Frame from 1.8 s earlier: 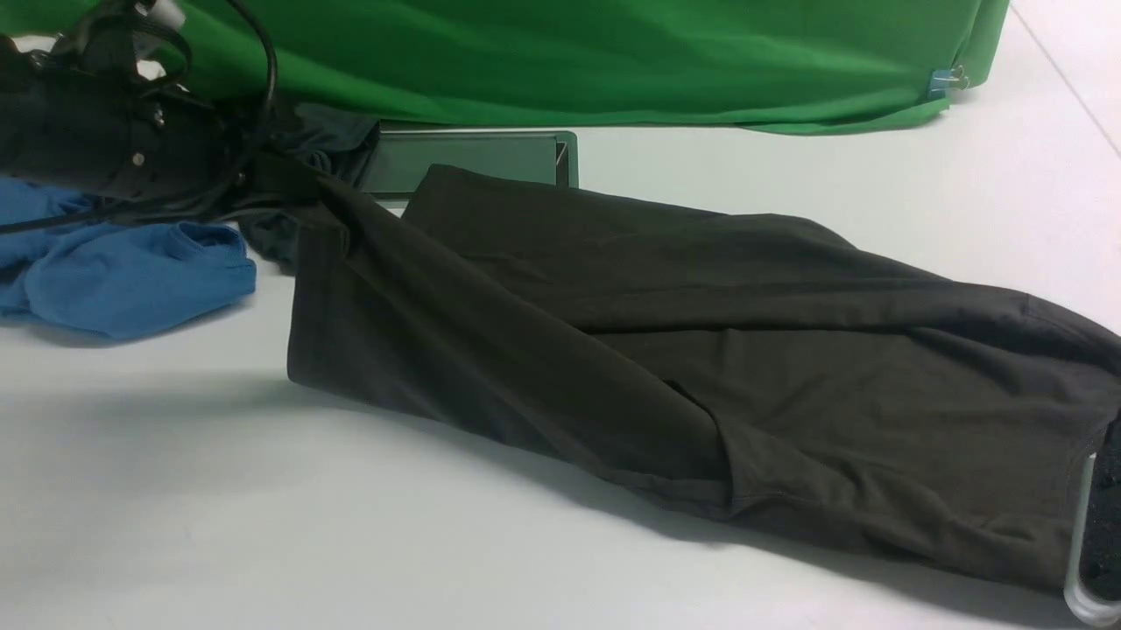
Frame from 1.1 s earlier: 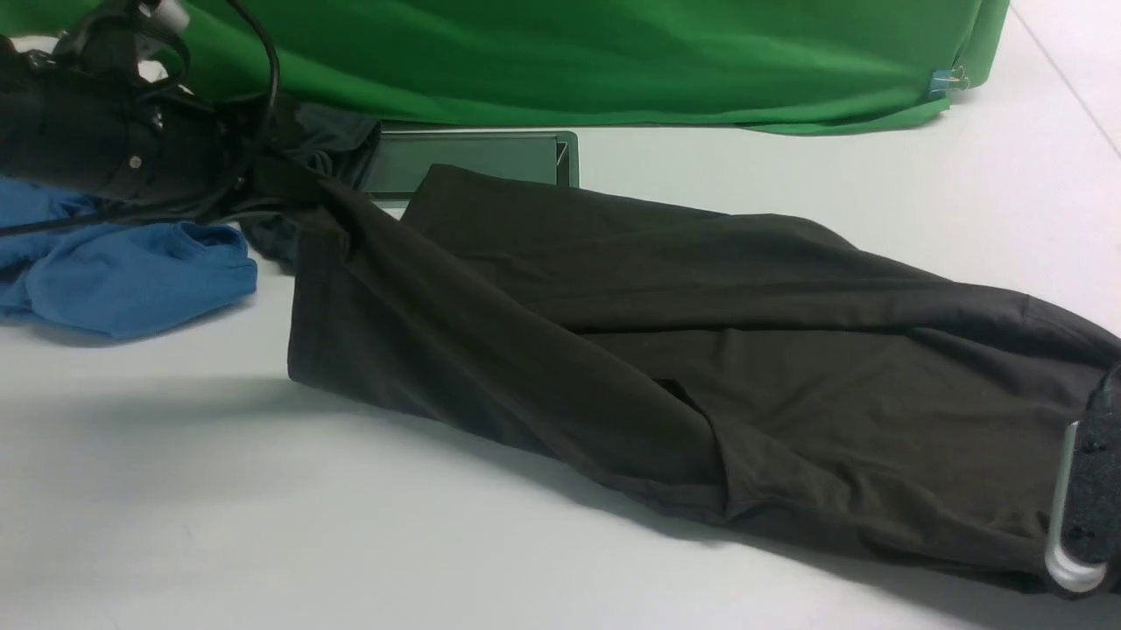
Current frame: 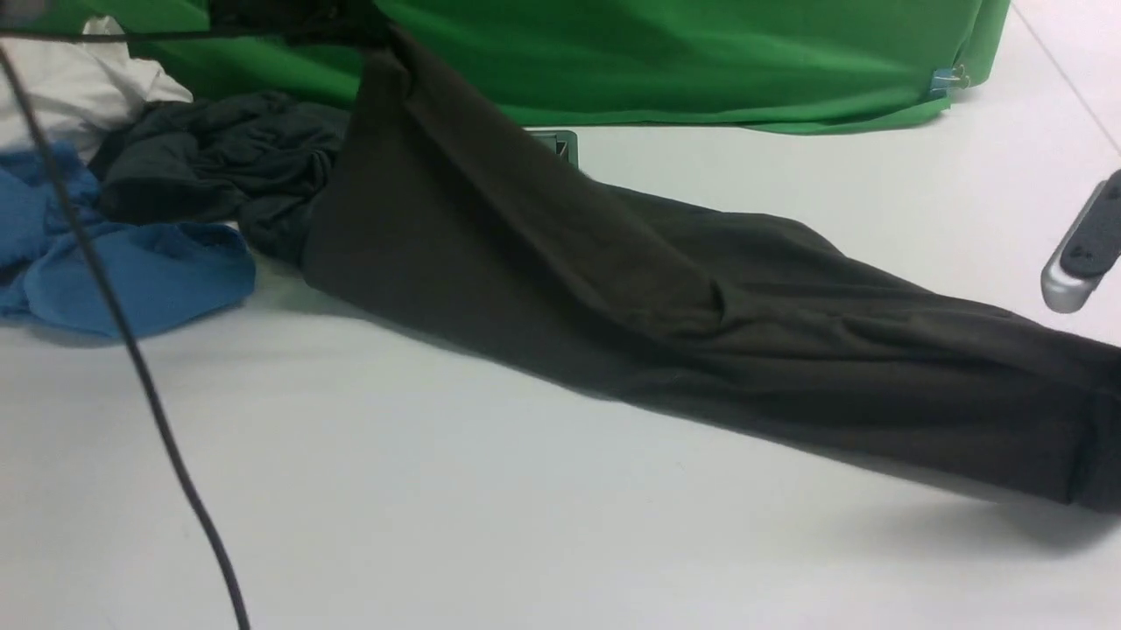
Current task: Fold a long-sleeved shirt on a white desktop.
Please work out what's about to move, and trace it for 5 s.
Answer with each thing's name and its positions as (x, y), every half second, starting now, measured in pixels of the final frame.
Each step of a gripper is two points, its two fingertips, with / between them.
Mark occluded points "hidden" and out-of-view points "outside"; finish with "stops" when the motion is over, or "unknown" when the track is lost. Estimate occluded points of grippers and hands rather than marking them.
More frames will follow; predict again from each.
dark gray long-sleeved shirt: (683, 310) (693, 317) (702, 323) stops
robot's left gripper: (376, 36)/(381, 35) (396, 82)/(402, 80) (324, 60)/(399, 46) (269, 133)/(326, 127) (283, 230)/(291, 229) (284, 222)/(292, 221) (283, 221)/(291, 219) (279, 222)/(289, 220) stops
robot's right gripper: outside (1105, 391)/(1111, 385) (1098, 267)/outside (754, 202)/(799, 136) (650, 268)/(672, 221) (646, 296)/(669, 247) (638, 326)/(656, 291) (645, 308)/(647, 304) (656, 295)/(658, 291) (690, 233)/(692, 230) (715, 193)/(717, 189)

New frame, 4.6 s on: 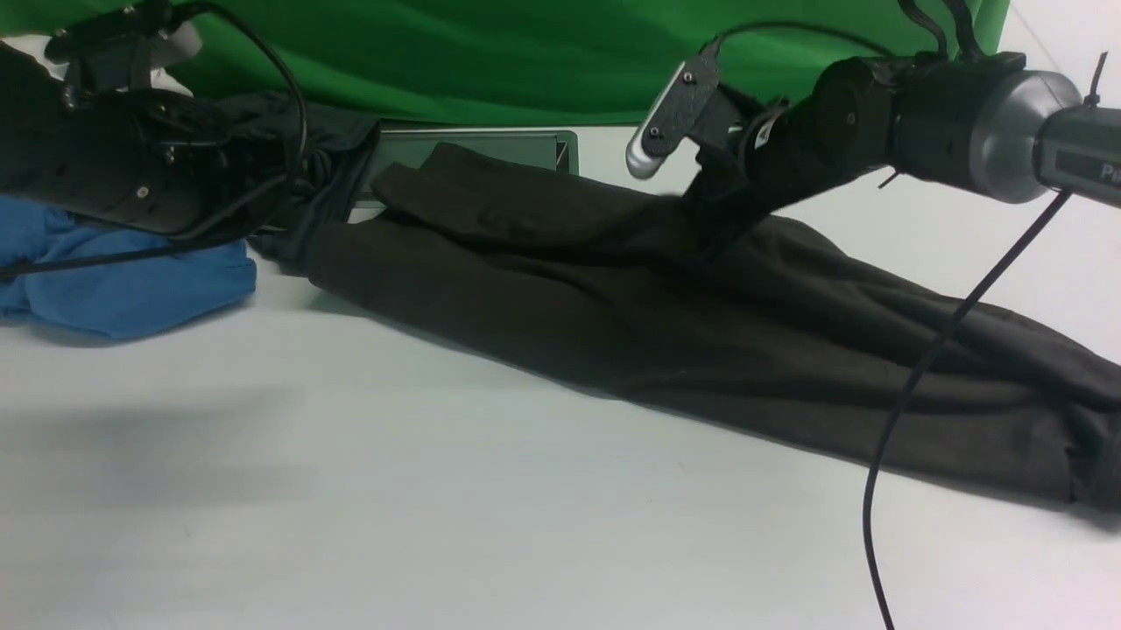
dark gray long-sleeved shirt: (709, 326) (709, 325) (709, 324) (709, 324) (702, 325) (649, 341) (546, 390) stops
blue garment: (105, 254) (105, 254) (105, 254) (105, 254) (104, 254) (97, 257) (81, 270) stops
robot's left gripper: (275, 217)/(289, 214) (274, 215)/(288, 212) (274, 236)/(305, 228) (305, 302)/(371, 254) (332, 296)/(350, 280) (232, 365)/(238, 359) (125, 532)/(150, 504) (109, 446)/(192, 380) (91, 328)/(171, 287) (170, 392)/(212, 367) (176, 365)/(190, 357)
robot's right gripper: (688, 210)/(690, 206) (718, 197)/(722, 193) (744, 143)/(798, 96) outside outside (865, 25)/(910, 2) (824, 255)/(864, 242) (830, 247)/(869, 231) (835, 267)/(873, 249) (833, 254)/(871, 236) (832, 252)/(871, 235)

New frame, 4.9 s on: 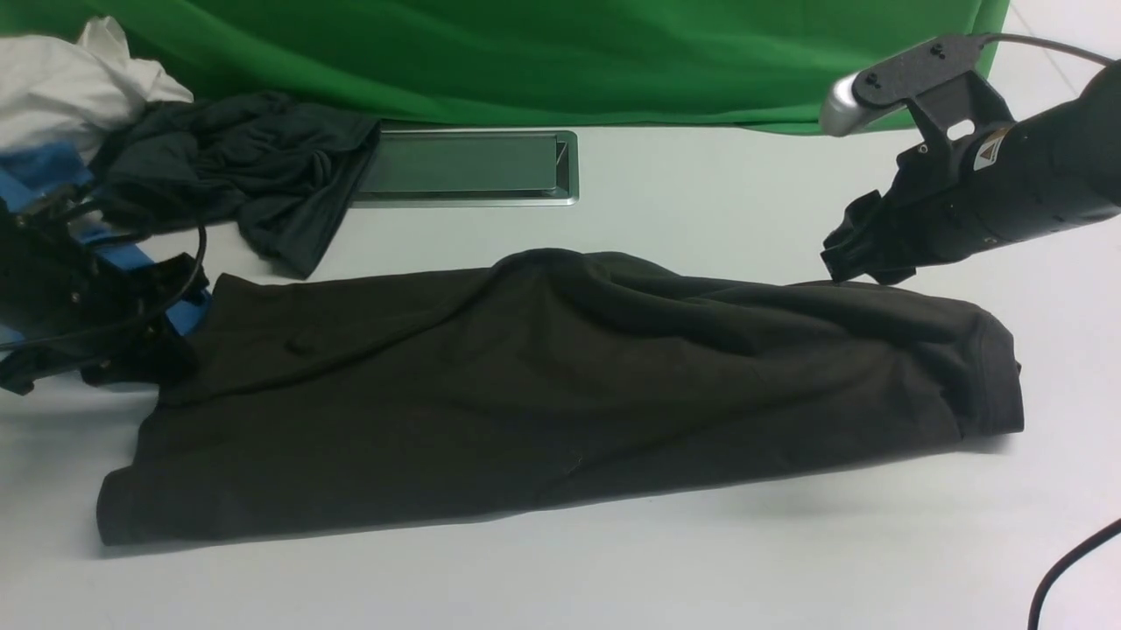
dark gray long-sleeved shirt: (546, 390) (546, 390) (558, 394) (601, 407) (633, 418) stops
robot's left gripper: (174, 369)/(192, 359) (162, 380)/(177, 372) (210, 327)/(230, 320) (173, 260)/(194, 253) (173, 263)/(198, 255) (224, 310)/(294, 297) (249, 380)/(304, 368) (260, 386)/(284, 381) (256, 397)/(308, 386) (300, 379)/(306, 378) (304, 310)/(308, 307)
robot's right gripper: (832, 252)/(871, 235) (840, 269)/(878, 250) (849, 370)/(851, 368) (895, 434)/(898, 432) (1060, 478)/(1064, 477) (962, 412)/(967, 410) (869, 425)/(877, 420) (867, 425)/(879, 418) (865, 427)/(880, 416) (860, 420)/(877, 409) (856, 413)/(875, 401)

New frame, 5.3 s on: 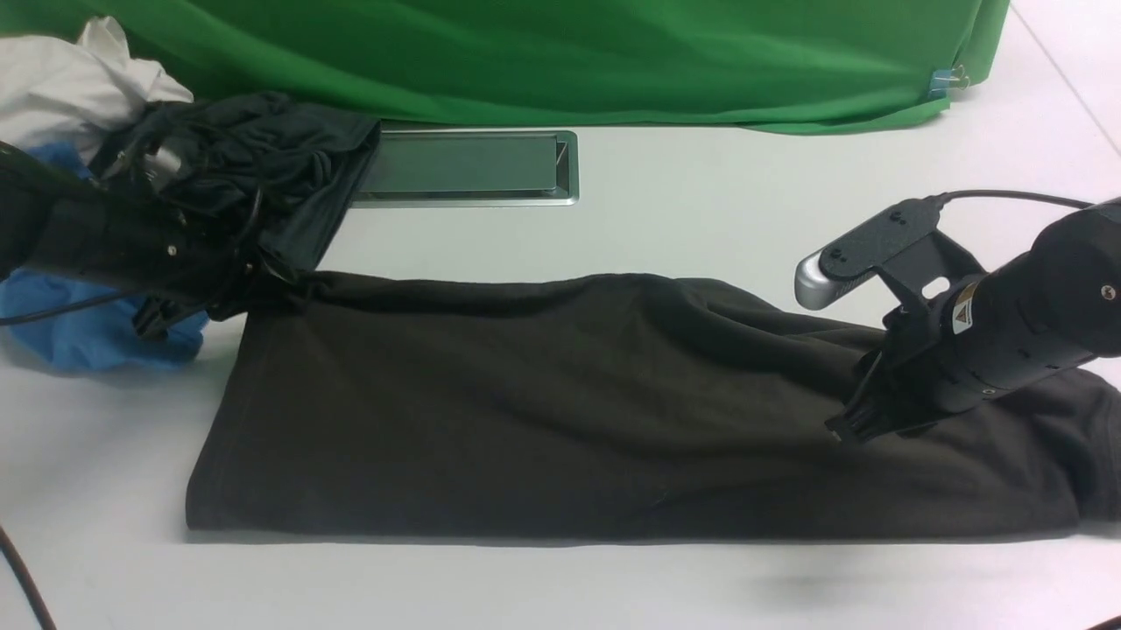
dark gray long-sleeved shirt: (636, 416) (639, 418) (640, 418) (643, 418) (643, 418) (640, 419) (636, 420) (667, 430) (729, 449) (771, 462) (771, 462)
robot's left gripper: (292, 289)/(297, 285) (261, 306)/(312, 256) (166, 396)/(262, 360) (214, 513)/(297, 478) (254, 496)/(279, 484) (23, 416)/(48, 396) (228, 194)/(248, 178) (862, 386)/(894, 389) (896, 450)/(999, 482) (737, 214)/(840, 236) (619, 496)/(621, 497)
robot's right gripper: (853, 410)/(874, 397) (856, 420)/(880, 405) (866, 422)/(893, 405) (882, 383)/(912, 367) (881, 377)/(911, 361) (910, 250)/(915, 249) (1025, 82)/(1030, 81) outside (1100, 48)/(1107, 46) outside (862, 390)/(865, 389)

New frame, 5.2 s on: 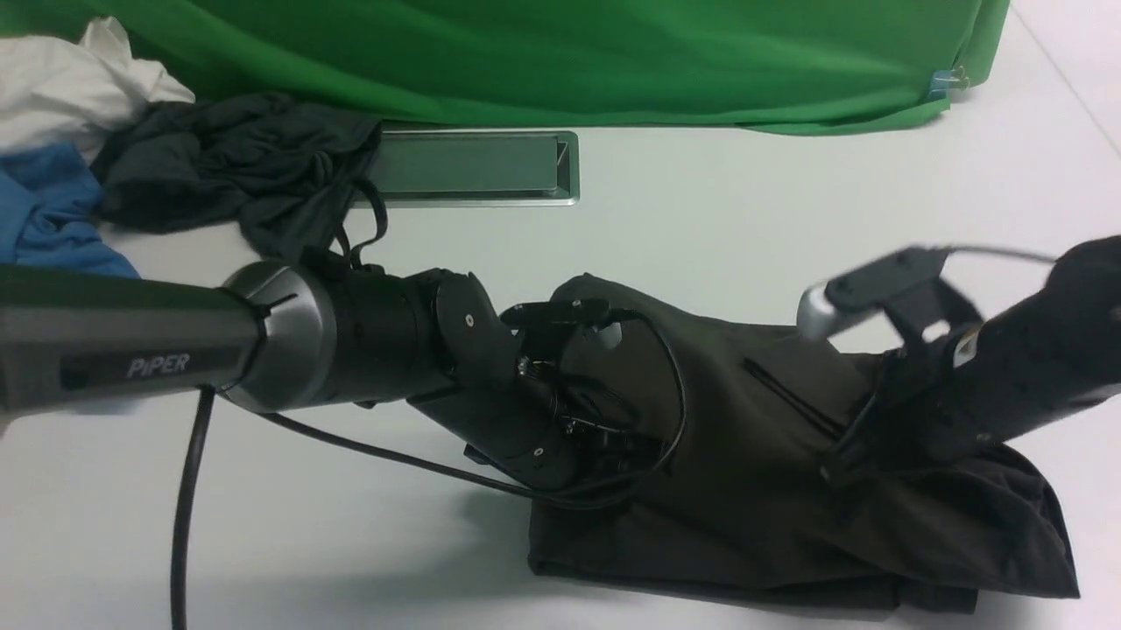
dark gray long-sleeved shirt: (771, 462) (773, 458) (777, 456) (770, 450) (720, 406) (671, 362) (652, 345) stops
robot's left gripper: (614, 515)/(617, 515) (615, 515)/(618, 515) (615, 516)/(617, 517) (610, 520)/(613, 521) (416, 335)/(418, 335) (296, 316)/(298, 315) (365, 303)/(367, 302) (284, 441)/(286, 442) outside outside outside
robot's right gripper: (841, 452)/(844, 451) (968, 379)/(971, 379) (827, 418)/(830, 416) (844, 557)/(848, 555) (734, 453)/(739, 451) (672, 344)/(680, 340) (780, 125)/(798, 120) (945, 258)/(968, 249) (988, 321)/(1013, 307) stops

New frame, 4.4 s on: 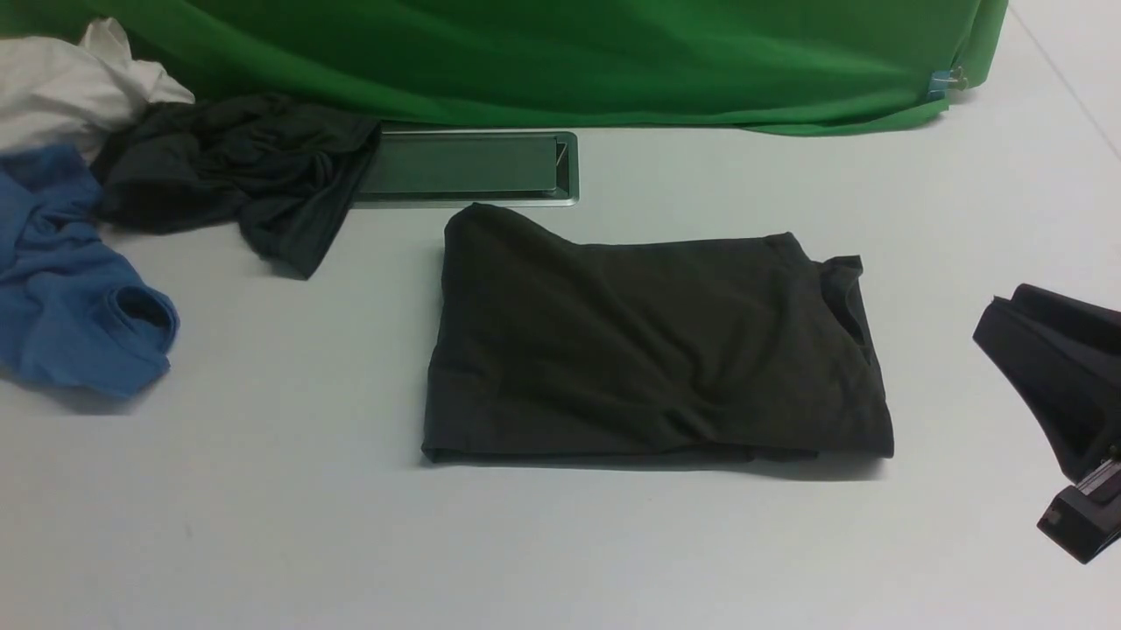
robot's left gripper: outside outside (103, 543)/(107, 544) (70, 538)/(76, 539) (91, 539)/(98, 541) stops
robot's right gripper: (987, 321)/(1015, 306) (986, 322)/(1017, 305) (985, 322)/(1019, 304) (984, 323)/(1020, 304) (984, 323)/(1020, 304) outside outside outside outside outside outside

